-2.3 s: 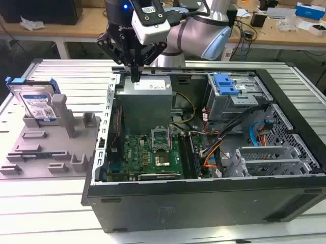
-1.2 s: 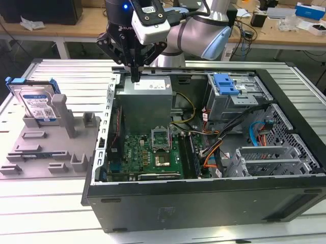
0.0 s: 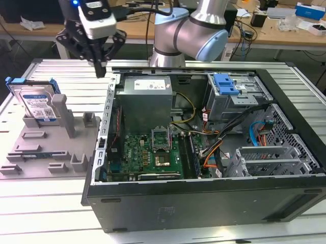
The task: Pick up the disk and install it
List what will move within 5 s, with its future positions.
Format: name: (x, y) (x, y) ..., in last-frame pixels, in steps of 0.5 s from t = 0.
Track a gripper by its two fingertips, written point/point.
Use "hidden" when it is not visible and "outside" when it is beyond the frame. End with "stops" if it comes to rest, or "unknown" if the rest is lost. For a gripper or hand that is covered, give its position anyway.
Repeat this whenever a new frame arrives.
gripper: (100, 75)/(100, 75) (90, 73)/(89, 73) (77, 71)/(76, 71) (67, 69)/(66, 69) (58, 66)/(58, 66) (48, 64)/(48, 64) (46, 64)/(45, 64) stops

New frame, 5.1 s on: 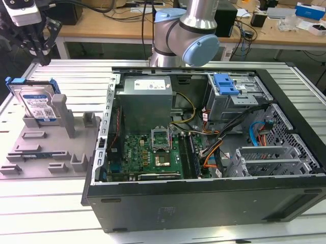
gripper: (45, 64)/(45, 64) (43, 64)/(43, 64) (43, 64)/(42, 64) (42, 64)/(42, 64) (45, 63)/(39, 65) (50, 61)/(32, 66) (50, 61)/(32, 66) stops

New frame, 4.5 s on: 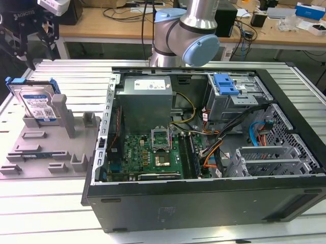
gripper: (50, 60)/(32, 68) (49, 60)/(32, 69) (48, 60)/(33, 70) (49, 61)/(35, 71) (49, 61)/(37, 72) (48, 61)/(38, 72) (48, 62)/(39, 72) (47, 62)/(39, 73) (47, 62)/(40, 73) (42, 62)/(34, 72) (32, 63)/(25, 74)

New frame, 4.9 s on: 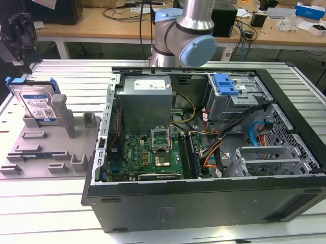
gripper: (33, 63)/(26, 73) (28, 65)/(21, 75) (24, 66)/(17, 77) (22, 68)/(15, 78) (22, 70)/(15, 80) (22, 72)/(15, 82) (22, 74)/(15, 85) (23, 76)/(16, 87) (23, 78)/(17, 89) (24, 80)/(18, 91) (25, 82)/(19, 93)

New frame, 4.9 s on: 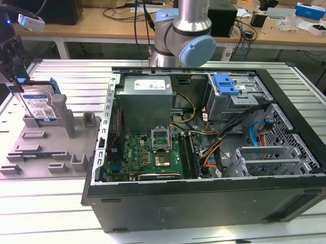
gripper: (24, 81)/(18, 92) (25, 83)/(19, 94) (26, 85)/(20, 96) (26, 87)/(22, 96) stops

